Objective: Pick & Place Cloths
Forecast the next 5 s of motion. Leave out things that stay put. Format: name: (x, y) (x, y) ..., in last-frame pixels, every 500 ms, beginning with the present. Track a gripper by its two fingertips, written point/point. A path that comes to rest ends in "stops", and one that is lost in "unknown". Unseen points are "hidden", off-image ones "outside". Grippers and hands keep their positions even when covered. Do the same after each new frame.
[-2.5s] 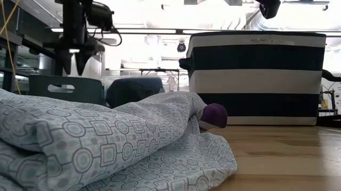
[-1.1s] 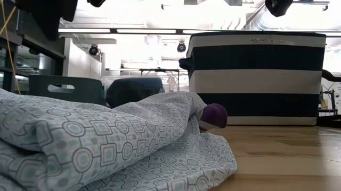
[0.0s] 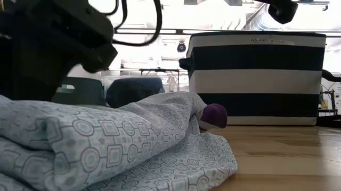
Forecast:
light blue patterned garment: (104, 145) (104, 144) (101, 142) (92, 140) (78, 106) (64, 77) (89, 59) (124, 44) (159, 29) (142, 44) (126, 59)
grey and purple sock: (209, 117) (209, 117) (208, 117) (207, 116) (181, 117) (164, 124) (161, 125) (161, 125) (161, 125) (160, 126) (159, 127)
robot's left gripper: (6, 109)/(36, 102) outside/(25, 151) (3, 147)/(14, 152) outside (27, 27)/(29, 23) outside outside outside outside outside outside
robot's right gripper: outside/(247, 1) outside/(247, 2) outside/(248, 0) outside outside outside/(251, 1) outside/(251, 3) outside outside outside outside

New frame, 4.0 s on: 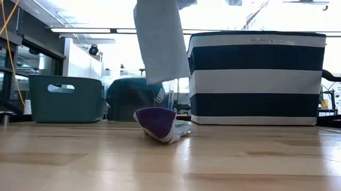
light blue patterned garment: (159, 29) (142, 44) (126, 59) (112, 71) (108, 69) (108, 69) (99, 70) (93, 77) (149, 61) (85, 37) (95, 27)
grey and purple sock: (161, 125) (160, 126) (159, 127) (158, 127) (158, 127) (158, 127) (158, 127) (159, 127) (176, 129) stops

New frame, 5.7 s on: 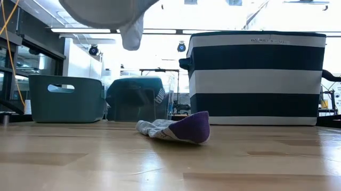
light blue patterned garment: (109, 13) (116, 10) (143, 17) (176, 20) (203, 19) (227, 22) (244, 25) hidden hidden hidden hidden
robot's right gripper: outside outside outside outside outside (216, 2)/(217, 3) (236, 27)/(237, 27) (237, 54)/(238, 54) (234, 70)/(234, 70) (231, 72)/(233, 73) (229, 57)/(236, 61)

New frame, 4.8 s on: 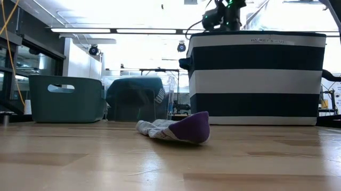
robot's left gripper: outside (119, 4)/outside (143, 40)/(144, 28) (157, 76)/(162, 65) (163, 95)/(163, 89) (168, 114)/(169, 111) (167, 128)/(169, 128) (165, 130)/(165, 130) stops
robot's right gripper: (228, 66)/(234, 69) (235, 36)/(243, 41) (246, 1)/(251, 10) outside outside outside outside outside outside outside/(265, 17) (281, 19)/(269, 41)

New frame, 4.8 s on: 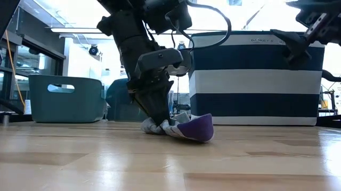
grey and purple sock: (181, 127) (181, 128) (182, 128) (150, 111) (114, 71) (95, 51) (80, 69) hidden hidden hidden hidden
robot's left gripper: (163, 132)/(163, 132) (163, 132)/(163, 132) (162, 132)/(162, 132) (151, 105)/(151, 105) (105, 52)/(105, 52) (94, 37)/(94, 37) (72, 61)/(72, 61) (75, 79)/(75, 79) (76, 77)/(78, 77) (97, 42)/(100, 37) (118, 11)/(119, 9)
robot's right gripper: (279, 8)/(267, 32) (283, 37)/(272, 55) (286, 38)/(272, 55) (281, 42)/(269, 58) stops

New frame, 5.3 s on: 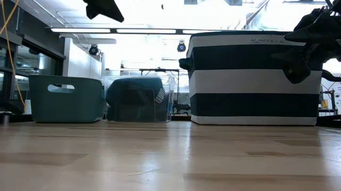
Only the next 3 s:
robot's left gripper: (124, 18)/(124, 18) (111, 32)/(111, 32) (88, 39)/(88, 39) (82, 32)/(82, 32) (82, 40)/(82, 40) (83, 42)/(83, 42) (83, 43)/(83, 43)

